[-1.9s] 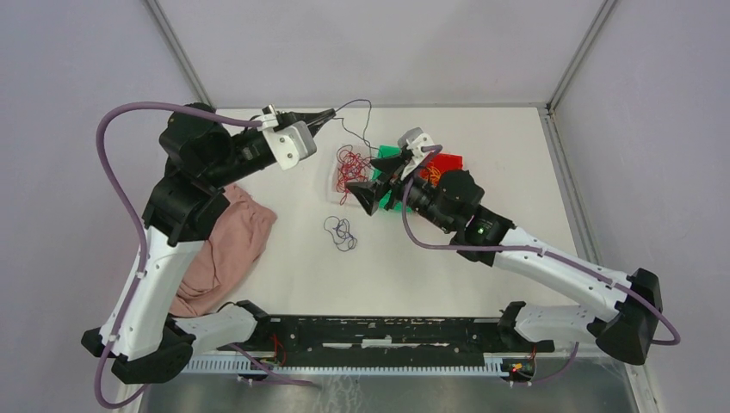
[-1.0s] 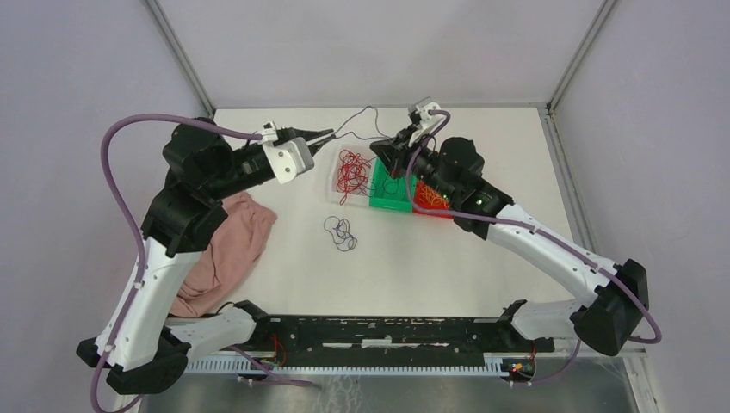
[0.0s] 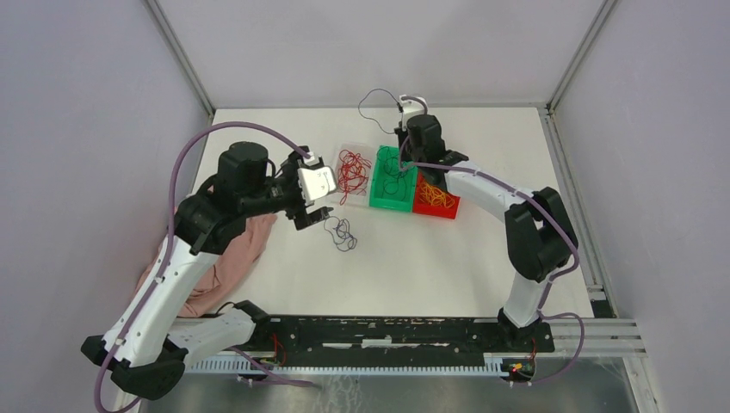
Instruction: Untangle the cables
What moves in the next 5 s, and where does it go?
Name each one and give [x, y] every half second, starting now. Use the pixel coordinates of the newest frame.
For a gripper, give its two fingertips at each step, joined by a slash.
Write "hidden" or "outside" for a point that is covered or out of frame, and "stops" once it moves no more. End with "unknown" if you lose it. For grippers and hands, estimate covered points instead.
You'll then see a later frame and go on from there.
thin black cable: [389, 148] [391, 155] [394, 163] [396, 169] [396, 173] stops
thin black cable: [340, 233] [340, 233] [340, 233] [340, 233] [340, 233] [340, 233] [340, 233] [340, 234] [334, 225] [330, 221] [313, 225]
robot's left gripper: [321, 171]/[333, 207] [320, 170]/[332, 206] [318, 168]/[331, 204] [318, 175]/[330, 208] [311, 179]/[326, 212] [306, 196]/[321, 222] [323, 212]/[332, 226] [330, 217]/[331, 219] [327, 200]/[327, 200] [324, 212]/[324, 212] [328, 204]/[328, 204]
robot's right gripper: [405, 141]/[405, 141] [406, 167]/[414, 165] [395, 152]/[408, 149] [381, 124]/[387, 123] [391, 160]/[394, 159] [389, 168]/[394, 167] [370, 157]/[398, 149] [373, 161]/[397, 156] [337, 215]/[356, 200] [328, 218]/[347, 201] [325, 210]/[347, 194]

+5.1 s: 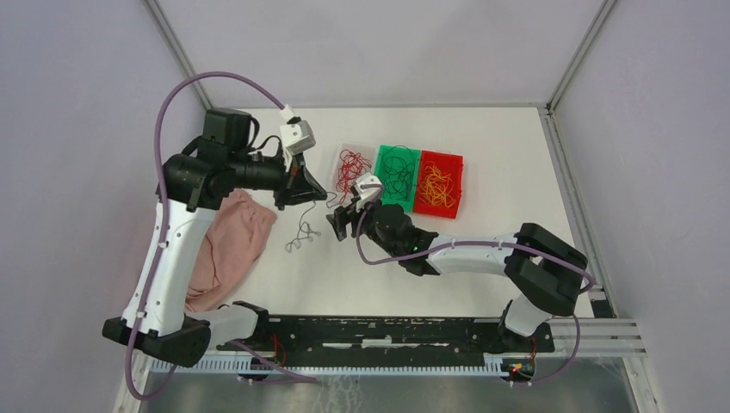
thin black cable: [307, 226] [335, 215] [324, 222] [324, 219] [368, 223] [396, 169] [395, 178] stops
robot's left gripper: [327, 196]/[327, 196] [324, 181]/[324, 181] [326, 190]/[326, 190] [329, 191]/[329, 191] [327, 189]/[328, 193] [307, 165]/[328, 194] [305, 156]/[327, 185] [308, 150]/[331, 178] [308, 146]/[330, 173] [290, 145]/[316, 163] [286, 157]/[311, 171]
robot's right gripper: [328, 214]/[350, 199] [355, 239]/[377, 224] [338, 230]/[356, 200] [315, 230]/[332, 202] [332, 196]/[333, 195] [385, 152]/[385, 152] [388, 149]/[392, 148] [383, 149]/[407, 143] [392, 136]/[406, 135] [396, 163]/[408, 161] [403, 124]/[437, 122]

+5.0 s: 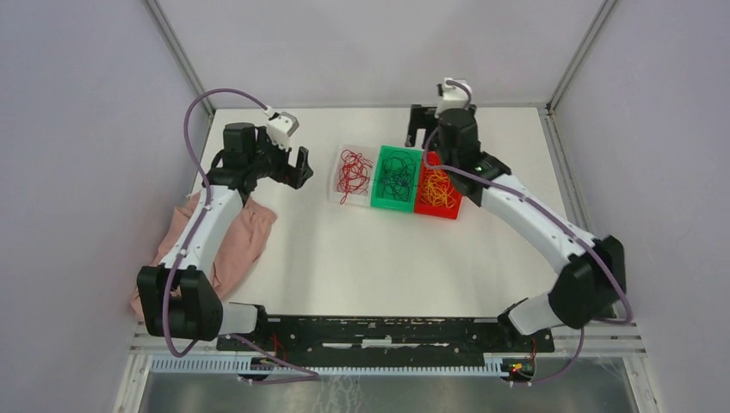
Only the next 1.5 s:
robot's left gripper: [286, 158]/[311, 172] [278, 193]/[304, 197] [270, 184]/[298, 187] [263, 199]/[292, 200]
robot's right gripper: [412, 124]/[447, 124] [509, 182]/[540, 195] [514, 198]/[543, 213] [487, 197]/[518, 202]

